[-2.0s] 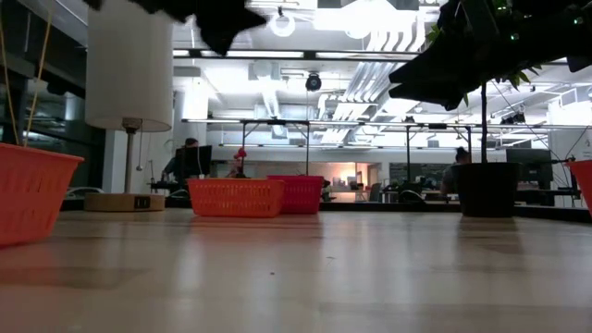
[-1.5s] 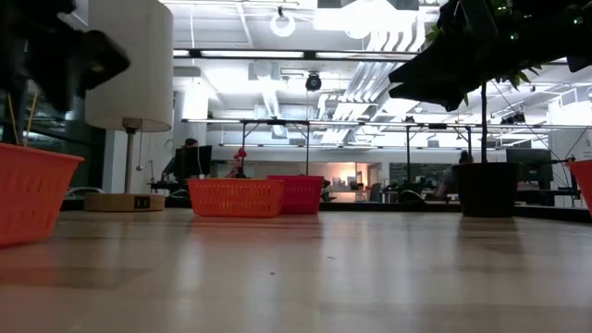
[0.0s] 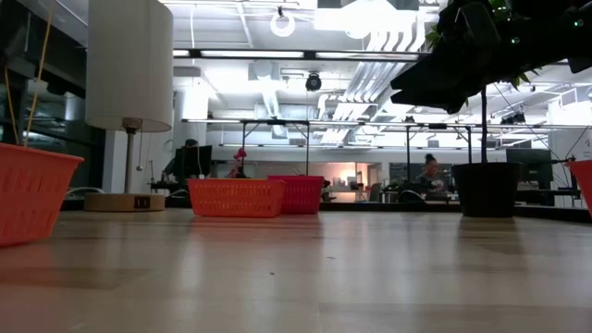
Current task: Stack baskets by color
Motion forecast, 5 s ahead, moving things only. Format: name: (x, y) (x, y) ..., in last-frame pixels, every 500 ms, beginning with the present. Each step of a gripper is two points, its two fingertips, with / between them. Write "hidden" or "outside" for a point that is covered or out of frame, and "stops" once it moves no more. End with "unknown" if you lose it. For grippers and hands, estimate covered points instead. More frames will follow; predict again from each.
orange plastic basket: (20, 194) (8, 184) (42, 130) (253, 89) (247, 155) (235, 164) (222, 166) (222, 170) (223, 173) stops
orange plastic basket: (236, 197) (236, 197) (236, 197) (236, 197) (236, 197) (240, 198) (227, 198) (223, 198) stops
robot's left gripper: outside outside (46, 126)/(46, 126) (264, 68)/(264, 68) (264, 135)/(264, 135) (255, 147)/(255, 147) (248, 147)/(248, 147) (252, 145)/(246, 145) (264, 123)/(252, 128) (284, 83)/(285, 79) (257, 99)/(257, 98)
robot's right gripper: (391, 87)/(391, 100) (391, 87)/(391, 100) (391, 87)/(391, 100) (391, 87)/(391, 100) (392, 90)/(392, 103) (393, 93)/(392, 105) (393, 94)/(393, 106) (393, 94)/(393, 107) (393, 95)/(393, 107) (396, 103)/(396, 113) (396, 102)/(396, 113)

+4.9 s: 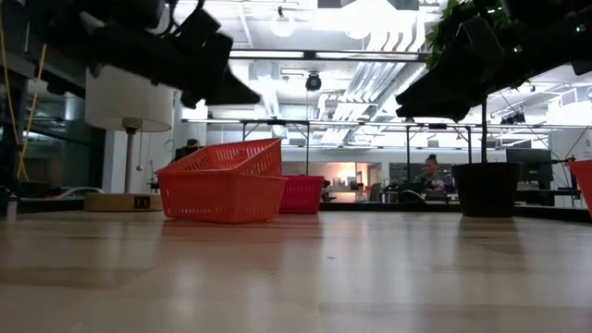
orange plastic basket: (224, 175) (223, 178) (216, 191) (216, 191) (220, 192) (224, 192) stops
robot's left gripper: (257, 98)/(259, 97) (260, 138)/(260, 138) (262, 105)/(262, 105) (189, 139)/(189, 139) (159, 190)/(159, 190) (159, 188)/(159, 188) (179, 110)/(179, 110) (208, 31)/(208, 31) (195, 33)/(195, 33) stops
robot's right gripper: (396, 103)/(396, 113) (393, 96)/(394, 108) (392, 91)/(392, 104) (392, 92)/(392, 105) (391, 92)/(392, 104) (391, 92)/(392, 104) (389, 58)/(385, 79) (388, 55)/(384, 77) (386, 46)/(382, 69) stops

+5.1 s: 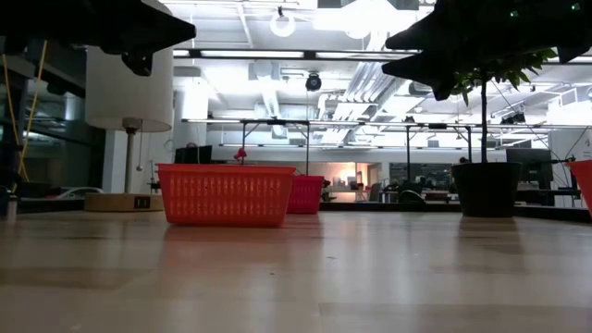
orange plastic basket: (588, 189) (588, 189) (588, 189) (588, 189) (588, 189) (566, 195) (420, 154) (275, 114) (249, 121) (247, 134) (244, 155)
robot's left gripper: (194, 31)/(194, 31) (194, 29)/(194, 29) (194, 28)/(194, 28) (195, 31)/(195, 31) (195, 31)/(195, 31) (195, 31)/(195, 31) (193, 13)/(193, 13) outside outside stops
robot's right gripper: (386, 47)/(382, 69) (386, 31)/(381, 56) (577, 48)/(549, 88) outside outside (570, 182)/(569, 182) (372, 119)/(372, 119) (306, 118)/(306, 118) (289, 137)/(289, 137) (299, 145)/(299, 145) (293, 140)/(306, 149)

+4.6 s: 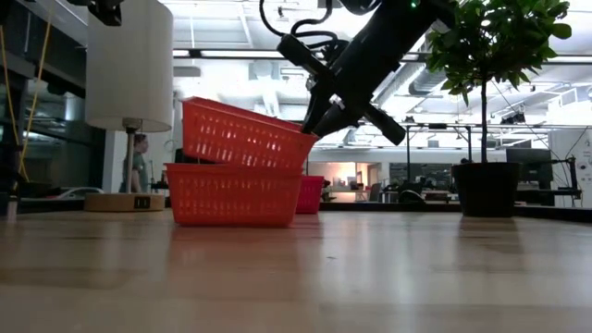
orange plastic basket: (246, 137) (243, 159) (240, 181) stops
yellow plastic basket: hidden hidden hidden hidden hidden hidden hidden (548, 132) (326, 83) (254, 112) (255, 146)
robot's right gripper: (300, 145)/(300, 145) (291, 136)/(309, 148) (346, 105)/(362, 115) (549, 185)/(529, 186) outside outside outside outside (308, 58)/(308, 58) (263, 86)/(263, 86) (253, 124)/(253, 124)

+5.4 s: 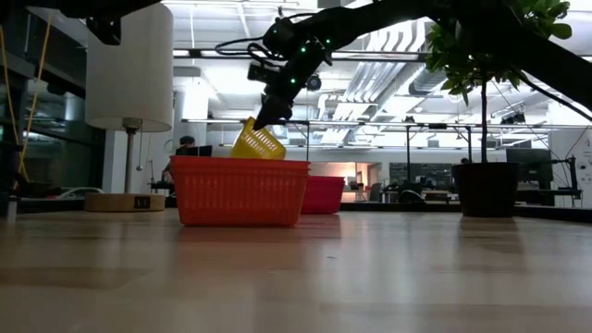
pink plastic basket: (313, 194) (313, 194) (314, 194) (322, 195) stops
yellow plastic basket: (257, 153) (254, 140) (258, 142) (265, 157) (261, 171) (259, 174) (259, 176) hidden hidden hidden hidden
robot's left gripper: outside outside outside outside outside outside (165, 2)/(165, 2) (164, 7)/(164, 7) (164, 7)/(164, 7) (164, 6)/(164, 6) (154, 8)/(154, 8)
robot's right gripper: (253, 128)/(253, 128) (250, 104)/(250, 104) (248, 108)/(248, 108) (251, 121)/(251, 121) (257, 125)/(252, 117) (277, 126)/(272, 120) (225, 116)/(225, 116) (236, 153)/(236, 153) (257, 137)/(257, 137) (280, 140)/(280, 140) (330, 131)/(330, 131)

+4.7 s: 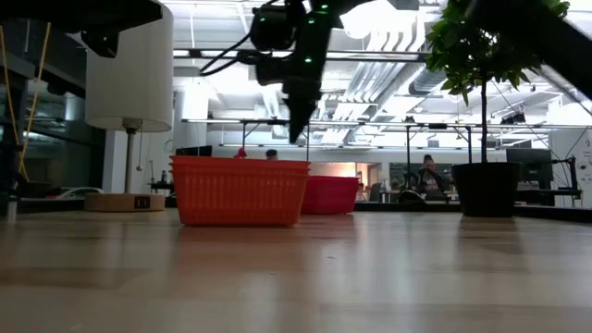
pink plastic basket: (325, 195) (325, 195) (325, 195) (325, 195) (325, 195) (325, 195) (325, 195) (325, 195) (325, 195) (319, 195) (309, 195)
robot's left gripper: (161, 11)/(161, 11) (159, 10)/(159, 10) (219, 70)/(219, 70) (259, 125)/(259, 125) (258, 113)/(258, 113) (227, 44)/(227, 44) (216, 40)/(216, 40) (210, 44)/(210, 44) stops
robot's right gripper: (292, 141)/(292, 141) (345, 110)/(345, 110) (355, 125)/(355, 125) (344, 141)/(344, 141) (294, 175)/(294, 175) (267, 179)/(267, 179) (233, 160)/(233, 160) (297, 164)/(297, 164) (369, 167)/(369, 167) (357, 186)/(357, 186) (342, 186)/(342, 186)

